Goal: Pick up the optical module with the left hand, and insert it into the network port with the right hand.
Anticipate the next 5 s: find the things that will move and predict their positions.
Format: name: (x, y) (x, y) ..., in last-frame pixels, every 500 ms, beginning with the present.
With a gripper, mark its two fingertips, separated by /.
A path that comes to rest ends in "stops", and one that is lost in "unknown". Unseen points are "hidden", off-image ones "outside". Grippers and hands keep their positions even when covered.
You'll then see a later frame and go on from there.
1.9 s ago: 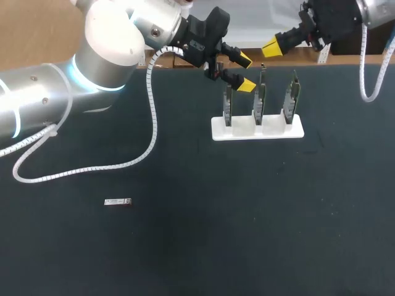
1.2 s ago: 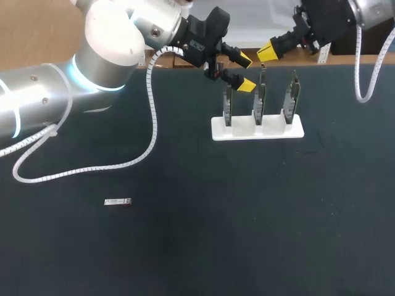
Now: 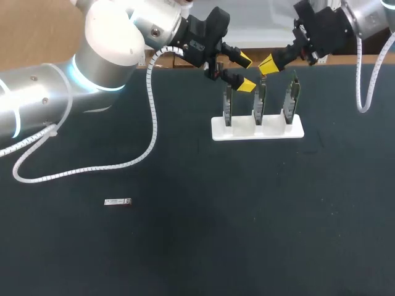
robot's left gripper: (249, 65)/(252, 87) (249, 65)/(252, 87) (249, 65)/(252, 87) (249, 65)/(252, 87) (249, 65)/(252, 87) (249, 65)/(252, 87) (249, 65)/(252, 87) (249, 65)/(252, 87) (249, 65)/(252, 87) (250, 39)/(251, 65) (220, 13)/(218, 46)
robot's right gripper: (261, 70)/(261, 70) (261, 72)/(261, 72) (260, 75)/(260, 75) (261, 76)/(261, 76) (260, 74)/(260, 74) (279, 59)/(279, 59) (305, 63)/(305, 63) (312, 63)/(312, 63) (314, 68)/(309, 60) (317, 73)/(307, 56) (317, 73)/(307, 56)

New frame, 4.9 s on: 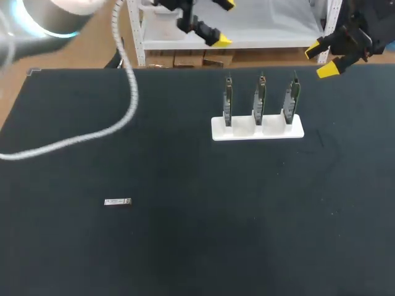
robot's left gripper: (232, 9)/(230, 42) (149, 57)/(150, 89) (104, 138)/(112, 172) (101, 151)/(100, 183) (111, 153)/(107, 185) (112, 152)/(108, 184) (105, 160)/(103, 192) (108, 179)/(103, 213) (115, 181)/(111, 213) (112, 186)/(110, 218) (109, 186)/(108, 217)

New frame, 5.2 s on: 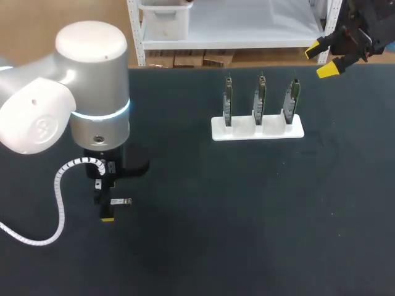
silver optical module: (118, 202) (118, 202) (118, 202) (118, 202) (118, 202) (118, 201) (120, 194) (123, 179) (122, 163) (140, 128) (182, 73)
robot's left gripper: (110, 187)/(108, 218) (109, 190)/(108, 220) (110, 188)/(109, 218) (109, 189)/(108, 219) (107, 191)/(106, 217) (105, 201)/(105, 206) (110, 200)/(110, 204) (116, 176)/(115, 179) (115, 160)/(114, 164) (133, 142)/(131, 146) (184, 75)/(183, 79)

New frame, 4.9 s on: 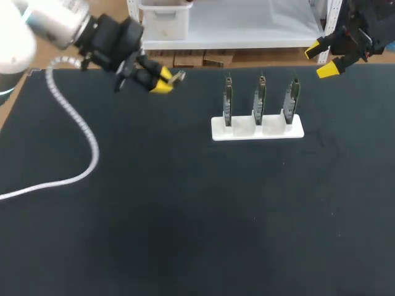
silver optical module: (175, 78) (205, 57) (216, 50) (245, 38) (267, 39) (273, 31) (291, 34) (295, 37) (295, 41) (298, 39) (298, 36)
robot's left gripper: (172, 83)/(170, 88) (200, 59)/(198, 64) (215, 59)/(213, 63) (245, 45)/(245, 50) (266, 43)/(265, 48) (272, 36)/(271, 41) (293, 41)/(293, 46) (293, 51)/(293, 55) (293, 55)/(294, 59) (296, 47)/(296, 51) (296, 45)/(296, 49)

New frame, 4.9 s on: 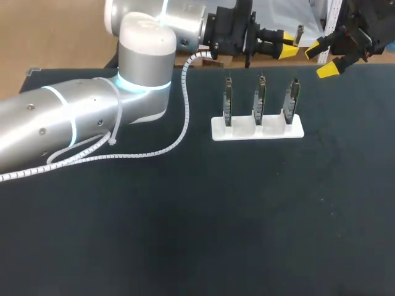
silver optical module: (298, 36) (298, 36) (295, 35) (291, 36) (292, 41) (294, 47) (297, 54) stops
robot's left gripper: (296, 45)/(296, 49) (296, 45)/(296, 49) (293, 44)/(293, 48) (288, 47)/(289, 50) (286, 57)/(287, 60) (293, 60)/(294, 63) (296, 67)/(297, 70) stops

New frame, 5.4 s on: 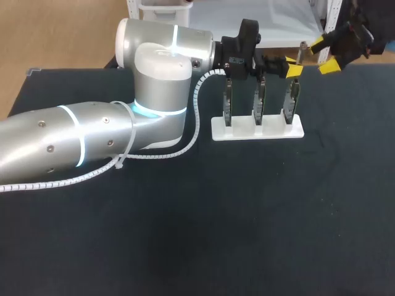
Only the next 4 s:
robot's left gripper: (299, 67)/(300, 70) (299, 67)/(300, 70) (299, 67)/(300, 70) (299, 67)/(300, 70) (299, 67)/(300, 70) (299, 67)/(300, 70) (297, 62)/(302, 75) (290, 54)/(299, 74) (286, 52)/(294, 75)
robot's right gripper: (319, 69)/(311, 52) (320, 55)/(311, 35) (313, 57)/(303, 36) (307, 59)/(297, 39) (304, 52)/(298, 40) (302, 48)/(301, 45) (303, 47)/(302, 44) (306, 46)/(305, 43) (307, 46)/(305, 43)

